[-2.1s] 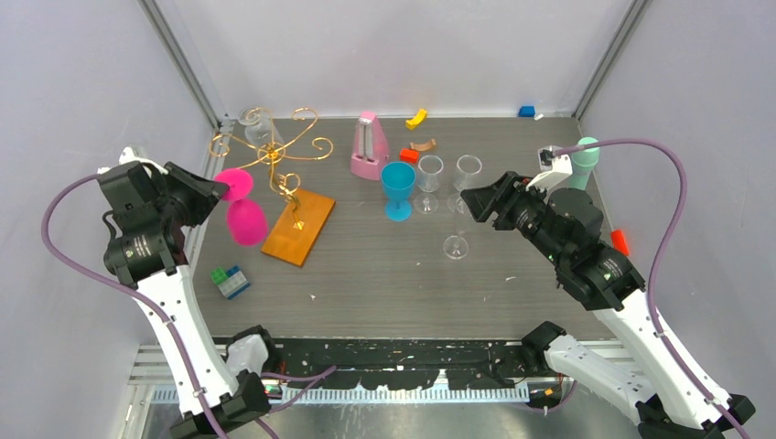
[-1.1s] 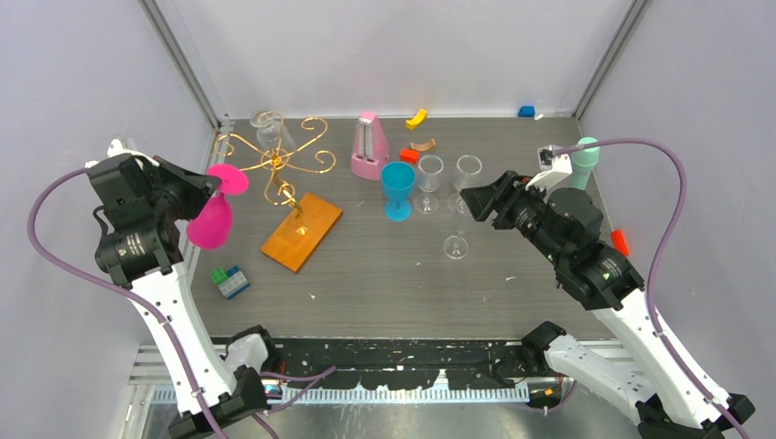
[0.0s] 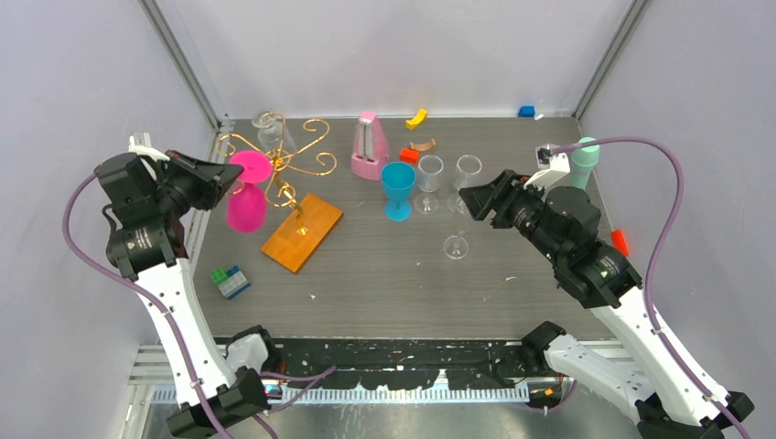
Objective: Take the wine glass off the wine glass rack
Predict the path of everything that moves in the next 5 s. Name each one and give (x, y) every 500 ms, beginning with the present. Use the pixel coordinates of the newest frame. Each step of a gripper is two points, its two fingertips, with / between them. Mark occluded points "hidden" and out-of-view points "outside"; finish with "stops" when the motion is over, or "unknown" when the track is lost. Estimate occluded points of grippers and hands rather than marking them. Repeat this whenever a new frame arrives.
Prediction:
pink wine glass: (249, 193) (245, 215) (291, 224) (325, 198) (356, 156) (367, 154) (390, 134) (417, 140) (426, 181) (428, 224) (426, 233)
robot's left gripper: (239, 167)/(239, 167) (237, 188)/(237, 188) (274, 195)/(274, 195) (300, 168)/(300, 167) (319, 129)/(319, 128) (321, 123)/(320, 122) (330, 130)/(309, 104) (323, 116)/(315, 101) (271, 129)/(301, 122) (254, 142)/(290, 134) (251, 142)/(289, 133)
robot's right gripper: (463, 189)/(482, 191) (457, 192)/(476, 194) (456, 193)/(474, 195) (434, 190)/(450, 196) (403, 188)/(406, 195) (391, 179)/(386, 181) (400, 159)/(400, 159) (424, 137)/(424, 137) (427, 198)/(427, 198) (418, 232)/(418, 232) (414, 240)/(416, 239)

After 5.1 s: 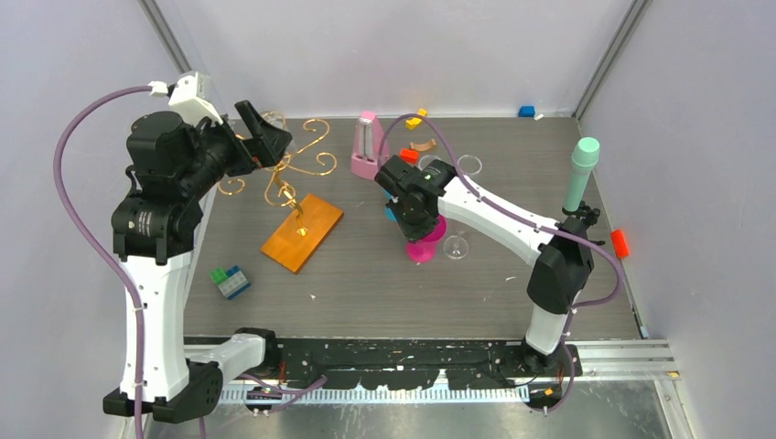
robot's left gripper: (250, 142)/(289, 133) (256, 131)/(293, 119) (231, 126)/(256, 101) (237, 120)/(257, 99) (247, 124)/(254, 111) (255, 117)/(256, 108) (256, 114)/(256, 109) (257, 112)/(257, 108) (259, 116)/(259, 113) (257, 107)/(257, 107) (264, 99)/(263, 99)
robot's right gripper: (413, 241)/(417, 239) (408, 232)/(424, 224) (413, 204)/(434, 200) stops

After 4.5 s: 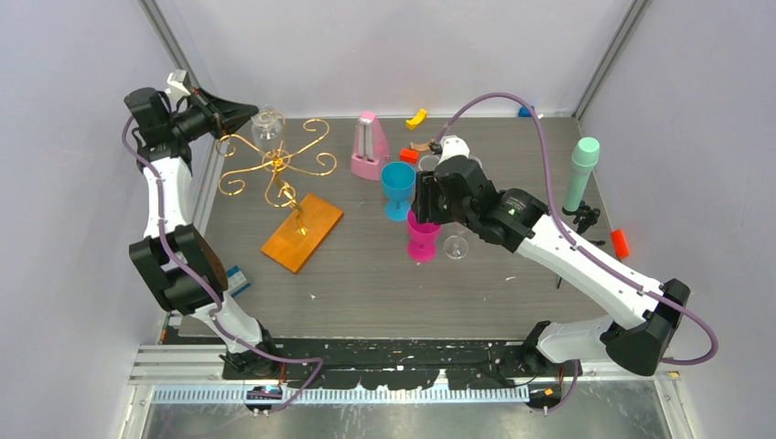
clear wine glass: (268, 130) (271, 128) (275, 125) (274, 125) (269, 127) (263, 129) (255, 131) (249, 132) (237, 136) (227, 134) (214, 110)
robot's left gripper: (258, 109)/(257, 108) (262, 100)/(261, 99) (266, 99)/(265, 99) (264, 102)/(264, 102) (259, 106)/(259, 106) (251, 109)/(251, 109) (245, 111)/(245, 111) (240, 111)/(239, 111) (227, 116)/(227, 115) (212, 112)/(212, 112) (195, 88)/(195, 87)

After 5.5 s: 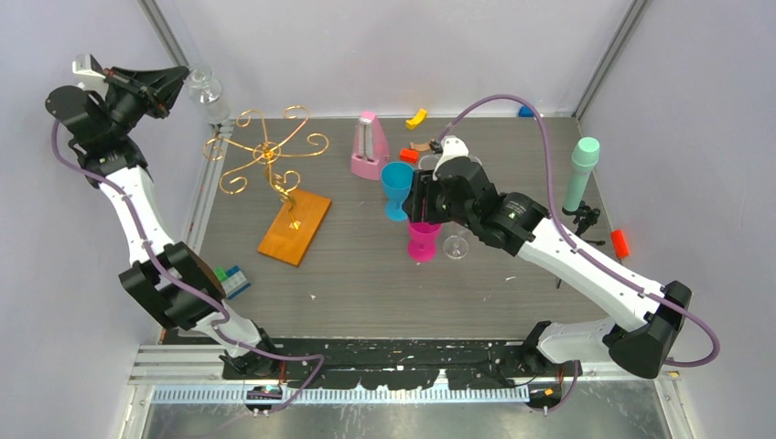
clear wine glass: (209, 95) (218, 84) (239, 96) (250, 101) (258, 108) (261, 111) (273, 114) (284, 117) (349, 125) (376, 200) (382, 237)
robot's left gripper: (184, 69)/(184, 68) (192, 57)/(192, 57) (205, 75)/(204, 74) (218, 78)/(217, 78) (224, 86)/(224, 85) (224, 87)/(223, 87) (225, 91)/(224, 90) (240, 100)/(208, 75) (234, 109)/(241, 96) (250, 134)/(264, 125) (275, 152)/(293, 152)
robot's right gripper: (405, 206)/(425, 203) (370, 185)/(392, 185) (328, 154)/(339, 161) (302, 140)/(305, 145) (288, 134)/(291, 139) (280, 126)/(275, 124) (280, 126)/(279, 125) (289, 127)/(288, 127) (348, 132)/(350, 131) (385, 227)/(388, 226) (369, 245)/(372, 244)

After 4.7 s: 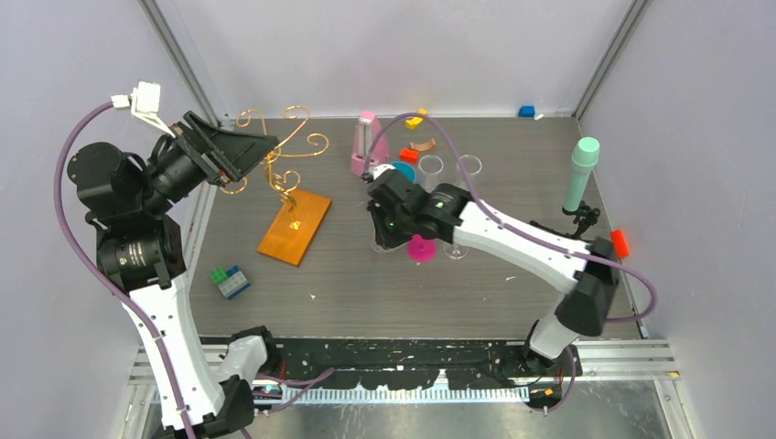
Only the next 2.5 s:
clear wine glass: (387, 228) (381, 242) stops
robot's left gripper: (260, 141)/(276, 136) (287, 169)/(306, 174) (278, 193)/(303, 194) (260, 232)/(294, 228) (250, 247)/(287, 240) (240, 250)/(279, 242)
robot's right gripper: (380, 240)/(383, 239) (372, 249)/(374, 248) (371, 253)/(376, 250) (357, 243)/(380, 231) (431, 186)/(472, 175) (526, 177)/(571, 177)

